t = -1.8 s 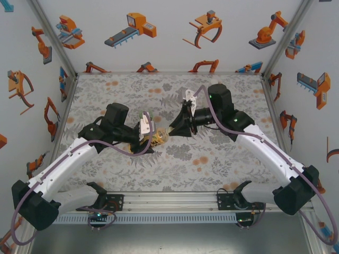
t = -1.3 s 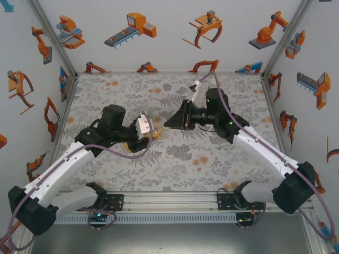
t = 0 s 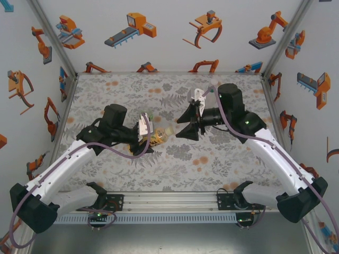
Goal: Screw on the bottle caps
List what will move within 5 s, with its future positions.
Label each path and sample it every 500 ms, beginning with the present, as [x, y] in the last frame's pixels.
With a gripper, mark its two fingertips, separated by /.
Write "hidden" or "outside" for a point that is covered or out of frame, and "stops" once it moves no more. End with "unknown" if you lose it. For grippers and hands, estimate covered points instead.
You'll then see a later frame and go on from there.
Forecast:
robot's left gripper: [157, 135]/[158, 147] [157, 136]/[158, 147] [157, 136]/[158, 147] [157, 136]/[158, 147] [156, 133]/[157, 145] [150, 128]/[154, 139] [151, 127]/[154, 139] [156, 133]/[157, 145] stops
robot's right gripper: [174, 127]/[175, 116] [169, 132]/[168, 120] [168, 131]/[167, 121] [168, 130]/[167, 121] [166, 124]/[166, 118] [167, 113]/[170, 114] [168, 112]/[172, 115] [172, 114]/[176, 108] [168, 129]/[168, 118] [167, 129]/[166, 120] [166, 129]/[165, 121]

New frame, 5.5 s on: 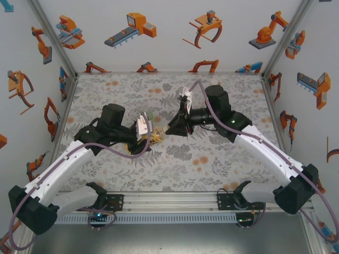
yellow-label bottle: [147, 139] [144, 138] [141, 137] [141, 137] [142, 136] [149, 137] [164, 134] [178, 129] [184, 116] [189, 104] [191, 99]
robot's left gripper: [154, 133]/[156, 145] [148, 130]/[151, 141] [148, 129]/[151, 140] [149, 128]/[152, 139] [150, 128]/[153, 139] [150, 126]/[154, 140] [150, 124]/[154, 140] stops
robot's right gripper: [164, 123]/[165, 118] [164, 116]/[166, 119] [164, 116]/[167, 119] [163, 114]/[167, 118] [162, 114]/[166, 116] [164, 114]/[169, 116] [173, 117]/[179, 117] [181, 110]/[188, 110] [186, 97]/[192, 97] [189, 86]/[195, 85] [192, 80]/[198, 79]

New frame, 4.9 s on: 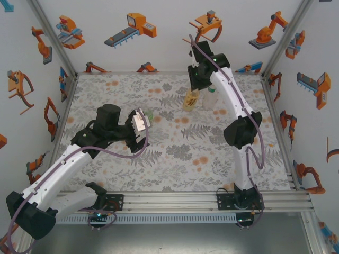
clear bottle with lime-green label: [146, 114] [146, 114] [146, 114] [146, 114] [146, 114] [146, 114] [146, 114] [146, 114] [147, 113] [149, 109] [154, 105]
robot's left gripper: [149, 123]/[153, 139] [149, 123]/[154, 139] [149, 123]/[154, 139] [149, 123]/[154, 139] [142, 113]/[150, 128] [139, 109]/[152, 122] [139, 108]/[151, 119] [142, 106]/[152, 115] [145, 105]/[151, 112] [146, 103]/[152, 110] [155, 92]/[160, 102]
robot's right gripper: [191, 81]/[197, 80] [192, 79]/[198, 78] [190, 80]/[198, 79] [190, 80]/[198, 79] [194, 79]/[202, 78] [196, 88]/[204, 87] [196, 91]/[204, 91] [196, 92]/[204, 91] [196, 91]/[205, 91] [195, 95]/[203, 95] [183, 102]/[190, 97]

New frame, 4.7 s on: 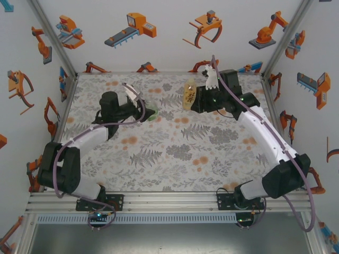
clear bottle with lime-green label: [150, 108] [156, 105] [162, 106] [163, 106] [164, 100] [165, 93] [166, 92] [166, 92] [167, 93] [155, 86] [141, 88]
robot's left gripper: [150, 99]/[156, 106] [156, 92]/[160, 102] [161, 92]/[163, 102] [162, 90]/[163, 100] [164, 85]/[166, 101] [169, 80]/[170, 97] [172, 82]/[173, 97] [175, 84]/[176, 96] [176, 86]/[177, 97] [162, 80]/[165, 91] [147, 84]/[150, 93]
robot's right gripper: [192, 98]/[199, 97] [179, 103]/[185, 95] [170, 111]/[169, 97] [167, 112]/[165, 103] [167, 107]/[167, 98] [168, 102]/[168, 92] [169, 101]/[168, 90] [169, 100]/[169, 89] [170, 103]/[171, 91] [170, 108]/[174, 97] [176, 112]/[182, 109]

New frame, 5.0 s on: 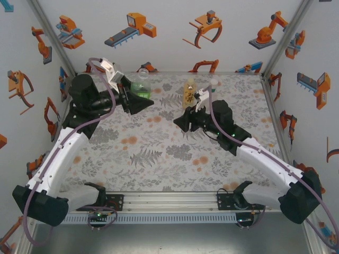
clear bottle with lime-green label: [141, 88] [129, 92] [126, 98] [124, 97] [124, 97] [125, 97] stops
robot's left gripper: [147, 84]/[150, 93] [132, 90]/[138, 95] [126, 97]/[133, 103] [125, 96]/[132, 102] [125, 96]/[133, 102] [125, 96]/[133, 102] [126, 97]/[133, 102] stops
robot's right gripper: [176, 112]/[182, 109] [165, 134]/[171, 132] [154, 144]/[160, 142] [154, 151]/[160, 148] [154, 152]/[160, 149] [153, 152]/[160, 149] [153, 152]/[160, 150] [153, 153]/[160, 151] [155, 153]/[158, 152] [165, 147]/[169, 148] [164, 146]/[171, 147]

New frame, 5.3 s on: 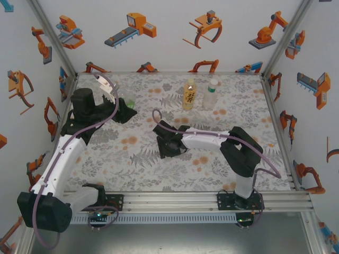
clear bottle with lime-green label: [127, 98] [127, 98] [127, 98] [127, 98] [138, 110] [146, 131] [151, 139] [154, 141] stops
white cap: hidden hidden hidden hidden hidden [182, 135] [180, 138] [176, 138] [173, 138] stops
robot's left gripper: [128, 99]/[135, 103] [129, 99]/[136, 103] [129, 99]/[136, 103] [129, 98]/[136, 103] [141, 107]/[146, 114] [154, 125]/[156, 135] [159, 135]/[159, 146] [161, 137]/[161, 148] stops
robot's right gripper: [161, 149]/[169, 148] [161, 153]/[168, 150] [162, 153]/[168, 151] [163, 152]/[169, 150] [175, 133]/[181, 132] [178, 126]/[183, 121] [176, 138]/[176, 129] [172, 140]/[172, 131] [168, 140]/[168, 131] stops

